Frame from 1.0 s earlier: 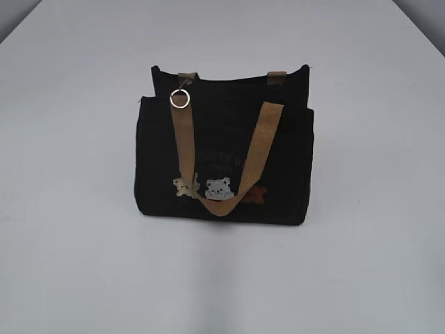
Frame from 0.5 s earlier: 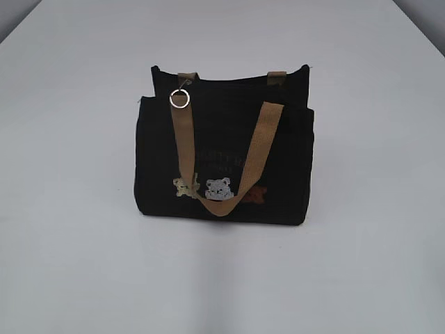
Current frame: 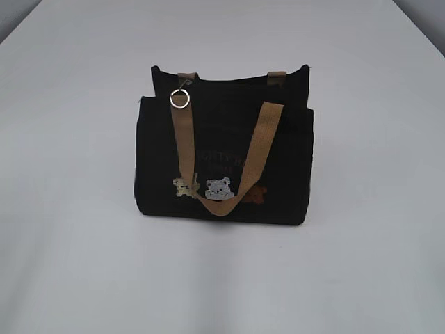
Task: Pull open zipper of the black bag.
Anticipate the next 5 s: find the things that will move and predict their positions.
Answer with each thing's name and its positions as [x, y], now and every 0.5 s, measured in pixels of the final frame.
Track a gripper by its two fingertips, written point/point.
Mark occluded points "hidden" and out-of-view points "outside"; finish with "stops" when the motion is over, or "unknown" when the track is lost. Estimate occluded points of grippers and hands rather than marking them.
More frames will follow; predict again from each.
metal zipper pull with ring: [181, 95] [181, 95] [182, 95] [184, 95] [184, 95] [184, 93] [181, 91] [177, 93] [197, 95] [251, 92] [295, 89]
robot's left gripper: outside [85, 122]/[102, 142] [154, 126]/[166, 141] [169, 137]/[171, 140] stops
robot's right gripper: outside outside outside [350, 126]/[369, 119] [173, 50]/[192, 64] [176, 70]/[194, 82] [170, 76]/[189, 88] [171, 92]/[183, 98] [174, 101]/[176, 102] [224, 80]/[224, 80] [307, 82]/[307, 82]

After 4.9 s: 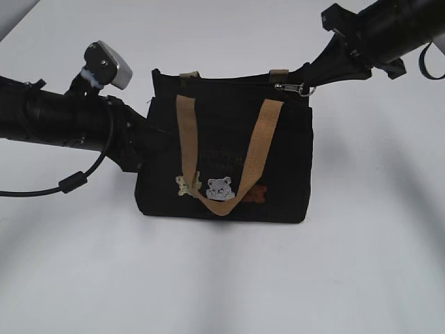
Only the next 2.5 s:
metal zipper pull with ring: [297, 88] [286, 93] stops
robot's left gripper: [170, 139]/[171, 141] [147, 146]/[163, 157] [49, 187]/[67, 190] outside outside outside
robot's right gripper: [304, 83]/[304, 83] [309, 93]/[328, 98] outside outside stops

